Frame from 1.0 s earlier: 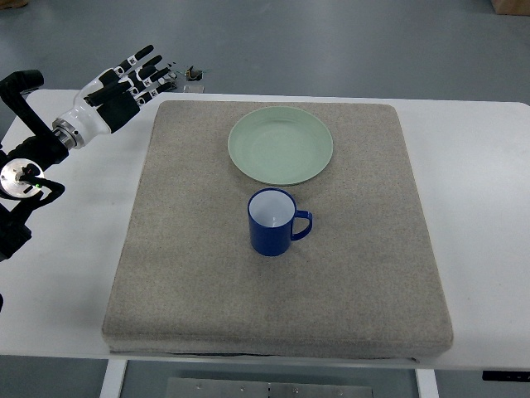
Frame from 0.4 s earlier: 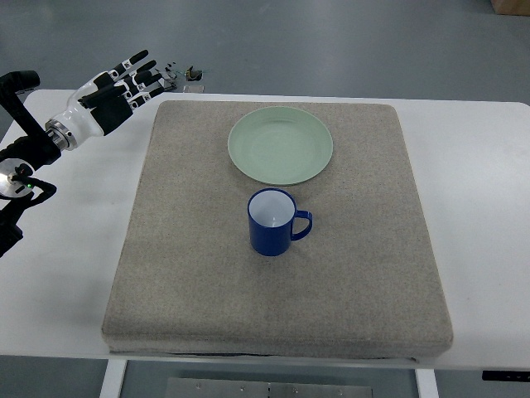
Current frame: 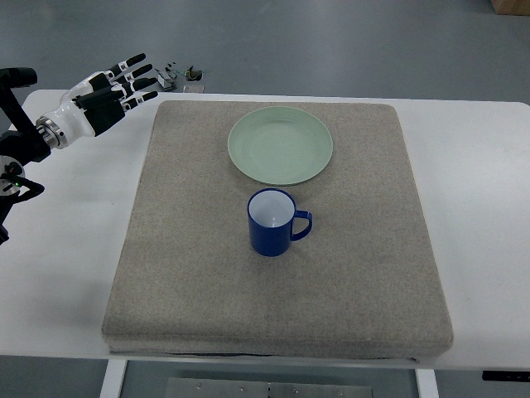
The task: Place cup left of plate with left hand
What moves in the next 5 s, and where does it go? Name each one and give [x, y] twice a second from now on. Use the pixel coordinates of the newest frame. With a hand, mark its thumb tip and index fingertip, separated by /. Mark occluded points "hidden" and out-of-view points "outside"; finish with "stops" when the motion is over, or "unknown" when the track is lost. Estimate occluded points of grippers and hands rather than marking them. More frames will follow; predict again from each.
blue mug: [275, 222] [275, 222] [275, 222] [275, 222] [275, 222] [275, 222] [275, 222] [275, 220] [254, 150] [190, 106] [182, 121]
black and white robot hand: [122, 94]/[144, 56] [175, 153]/[186, 104] [217, 199]/[232, 138] [249, 224]/[267, 164] [260, 234]/[278, 174] [267, 240]/[286, 181] [271, 241]/[290, 185] [274, 232]/[284, 188] [253, 160]/[260, 114] [192, 111]/[195, 71] [187, 124]/[185, 88]

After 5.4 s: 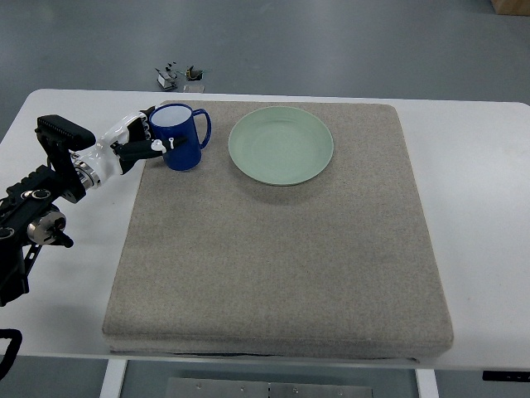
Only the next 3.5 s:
black and white robot hand: [185, 139]/[181, 106] [189, 144]/[184, 107] [188, 148]/[180, 99] [137, 92]/[124, 38] [81, 66]/[93, 16] [105, 75]/[135, 46] [114, 73]/[148, 48] [113, 70]/[146, 46]

